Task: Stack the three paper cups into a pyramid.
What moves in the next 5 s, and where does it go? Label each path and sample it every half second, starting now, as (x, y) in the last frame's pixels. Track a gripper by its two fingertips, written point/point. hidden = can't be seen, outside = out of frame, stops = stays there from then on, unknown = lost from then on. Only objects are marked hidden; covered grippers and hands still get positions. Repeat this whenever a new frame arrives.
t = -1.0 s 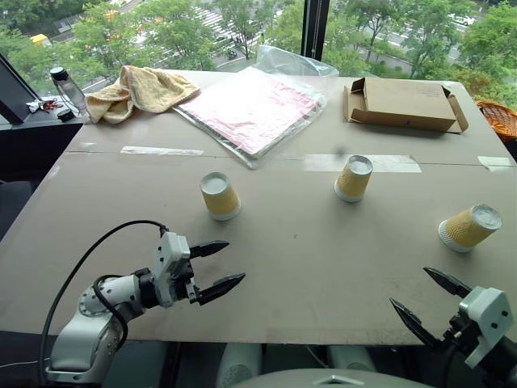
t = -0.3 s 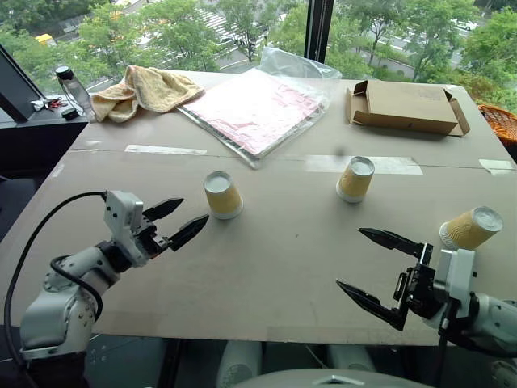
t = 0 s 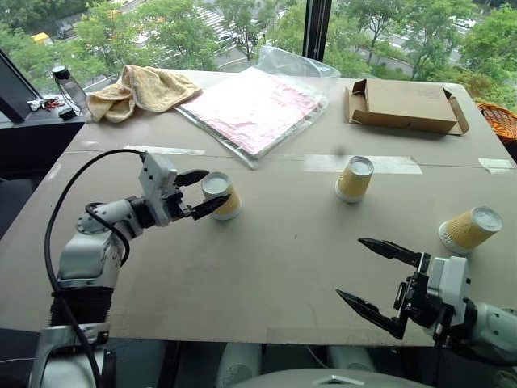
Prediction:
yellow paper cup: (221, 196) (257, 202) (290, 205) stops
yellow paper cup: (354, 179) (354, 179) (354, 179) (354, 179) (354, 179) (351, 190) (344, 209) (336, 211) (330, 213) stops
left gripper: (209, 172)/(231, 194) (251, 178)/(267, 200) (290, 179)/(304, 205) (267, 172)/(277, 199) (247, 195)/(256, 228) (240, 204)/(248, 239) (239, 209)/(245, 244) (242, 210)/(247, 246) (250, 209)/(253, 247) (257, 213)/(257, 253) (258, 215)/(258, 255)
right gripper: (358, 239)/(336, 289) (376, 244)/(346, 286) (397, 249)/(359, 284) (409, 213)/(368, 238) (384, 164)/(353, 179) (365, 173)/(341, 187) (363, 188)/(339, 208) (368, 186)/(341, 210) (395, 171)/(359, 196) (494, 209)/(469, 209) (489, 210)/(463, 214)

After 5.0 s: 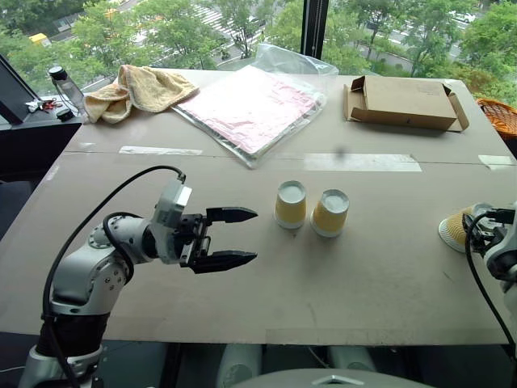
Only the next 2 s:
yellow paper cup: (469, 228) (372, 161) (355, 168) (337, 176) (322, 182)
left gripper: (258, 215)/(258, 255) (233, 202)/(236, 241) (230, 207)/(234, 242) (227, 211)/(232, 244) (225, 215)/(234, 243)
right gripper: (489, 210)/(463, 214) (397, 139)/(364, 154) (390, 147)/(359, 170) (383, 156)/(353, 186) (389, 175)/(359, 209)

